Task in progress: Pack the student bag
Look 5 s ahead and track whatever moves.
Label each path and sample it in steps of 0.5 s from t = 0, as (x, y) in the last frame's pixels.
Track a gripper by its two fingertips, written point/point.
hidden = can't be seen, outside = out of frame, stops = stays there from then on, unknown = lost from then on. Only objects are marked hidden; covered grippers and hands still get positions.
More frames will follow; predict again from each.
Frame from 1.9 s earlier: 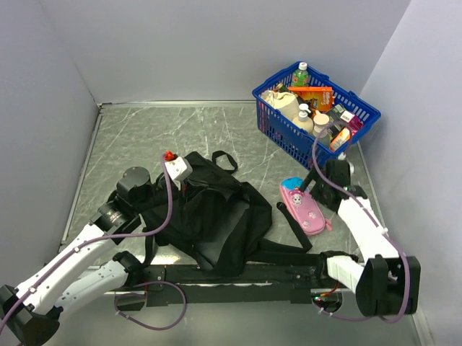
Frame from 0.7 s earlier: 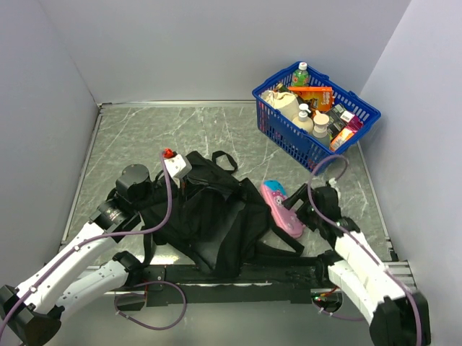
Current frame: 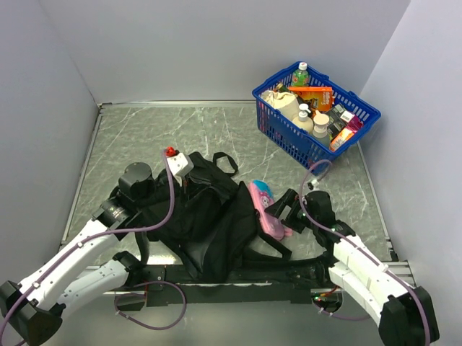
pink pencil case: (266, 210) (257, 201) (245, 197) (245, 200) (250, 199) (248, 202) (247, 206) (244, 207) (241, 207) (237, 208) (235, 212)
black backpack: (196, 215) (192, 214) (185, 213) (185, 213) (184, 213) (184, 213) (184, 213) (182, 213) (181, 213) stops
robot's right gripper: (265, 210)/(280, 220) (255, 204)/(269, 212) (240, 202)/(257, 205) (236, 205)/(256, 202) (246, 196)/(268, 195) (247, 190)/(264, 193) (240, 190)/(253, 194) (244, 192)/(252, 198) (241, 198)/(251, 201) (233, 199)/(241, 201) (234, 216)/(243, 219)

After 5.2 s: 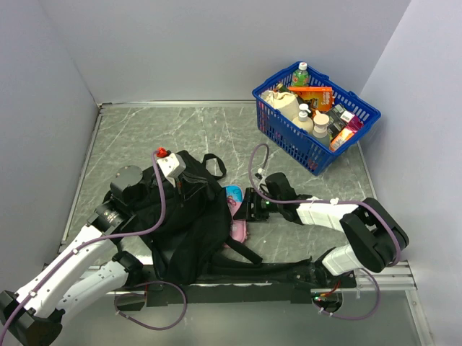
pink pencil case: (234, 214) (232, 213) (241, 200) (235, 199) (227, 201) (220, 207) (214, 215) (212, 221) hidden hidden hidden
black backpack: (178, 214) (178, 214) (181, 215) (188, 207) (194, 199) (195, 202) (196, 204) (198, 207) stops
robot's left gripper: (207, 182)/(207, 182) (207, 181)/(207, 181) (204, 177)/(204, 177) (215, 135)/(215, 135) (228, 156)/(228, 156) (225, 160)/(225, 160) (226, 163)/(226, 163) (221, 185)/(223, 206) (209, 161)/(219, 187) (204, 182)/(212, 206) (182, 193)/(192, 215)
robot's right gripper: (233, 217)/(242, 219) (237, 216)/(238, 216) (253, 191)/(255, 191) (246, 204)/(248, 205) (230, 195)/(234, 196) (208, 187)/(220, 192) (227, 187)/(238, 191) (248, 162)/(260, 165) (238, 181)/(248, 183) (248, 196)/(257, 196) (246, 204)/(247, 204)

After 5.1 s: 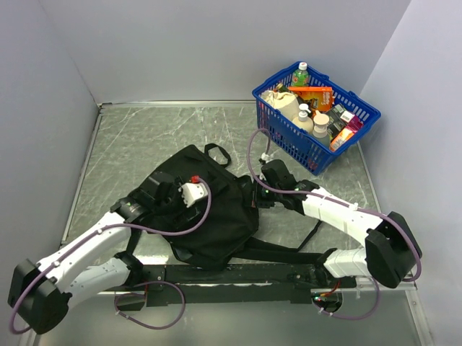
robot's left gripper: (182, 196)/(191, 215) (196, 180)/(201, 189) (198, 162)/(208, 186) (224, 178)/(226, 202) (234, 174)/(230, 195) (237, 185)/(232, 200) (241, 192)/(241, 192) (238, 180)/(238, 180) (235, 179)/(231, 197) (230, 196)/(229, 202) (228, 195)/(228, 195)
robot's right gripper: (246, 204)/(246, 204) (252, 209)/(252, 209) (234, 220)/(240, 218) (253, 204)/(261, 203) (254, 207)/(254, 207) (261, 210)/(261, 210) (264, 212)/(264, 212) (266, 197)/(272, 196) (248, 205)/(255, 206) (244, 203)/(250, 205) (251, 200)/(258, 201)

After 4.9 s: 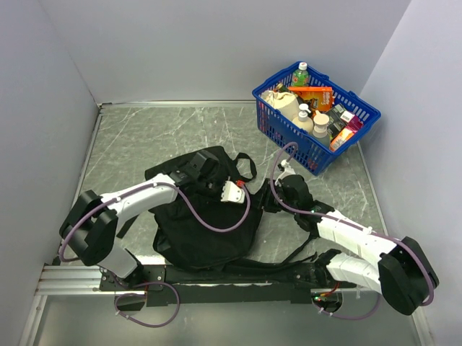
robot's left gripper: (228, 196)/(228, 196) (230, 178)/(229, 200) (236, 206)/(232, 230) (233, 230)/(226, 256) (236, 223)/(231, 249) (239, 219)/(235, 245) (236, 214)/(235, 240) (234, 216)/(232, 241) (235, 207)/(236, 236) (222, 193)/(229, 220) (225, 197)/(225, 197)
robot's right gripper: (248, 200)/(255, 201) (251, 204)/(257, 204) (241, 215)/(242, 215) (246, 211)/(253, 211) (250, 232)/(259, 233) (244, 226)/(244, 226) (240, 220)/(241, 220) (240, 222)/(240, 222) (230, 201)/(230, 201) (234, 204)/(234, 204) (238, 195)/(246, 196)

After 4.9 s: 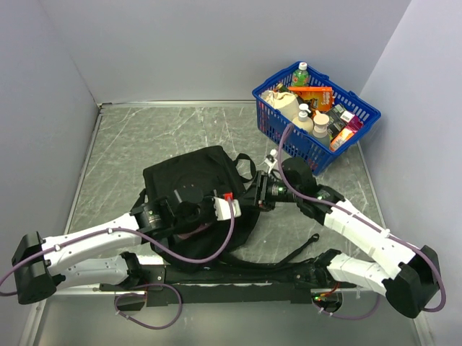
robot's left gripper: (225, 204)/(225, 204) (222, 189)/(222, 189) (221, 186)/(221, 186) (221, 185)/(221, 185) (221, 185)/(221, 185) (220, 186)/(221, 186) (220, 187)/(220, 187) (219, 186)/(220, 186) (219, 186)/(219, 186) (219, 185)/(220, 188) (228, 178)/(230, 209)
robot's right gripper: (235, 203)/(240, 205) (257, 195)/(265, 194) (247, 192)/(254, 189) (237, 197)/(246, 194) (240, 195)/(250, 191) (241, 197)/(250, 194) (244, 191)/(252, 188) (246, 192)/(249, 191) (245, 192)/(250, 190) (250, 187)/(250, 187) (250, 188)/(250, 188)

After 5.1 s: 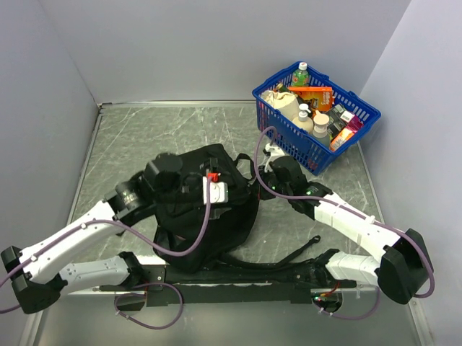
black backpack: (204, 207) (204, 210) (204, 204) (206, 204) (210, 199) (210, 193) (199, 187) (189, 177) (188, 177) (188, 178) (183, 186)
robot's left gripper: (229, 176)/(231, 207) (228, 151)/(230, 178) (244, 167)/(235, 190) (248, 188)/(246, 191) (247, 175)/(247, 175) (240, 162)/(240, 162) (235, 168)/(235, 168) (201, 138)/(203, 146) (225, 178)/(223, 188) (217, 161)/(219, 171) (189, 168)/(194, 176)
robot's right gripper: (250, 189)/(250, 189) (252, 195)/(252, 195) (252, 194)/(252, 194) (253, 195)/(253, 195) (263, 190)/(263, 190) (265, 173)/(265, 173) (265, 186)/(265, 186) (271, 220)/(271, 220) (265, 178)/(272, 179) (262, 198)/(266, 198) (241, 237)/(241, 237)

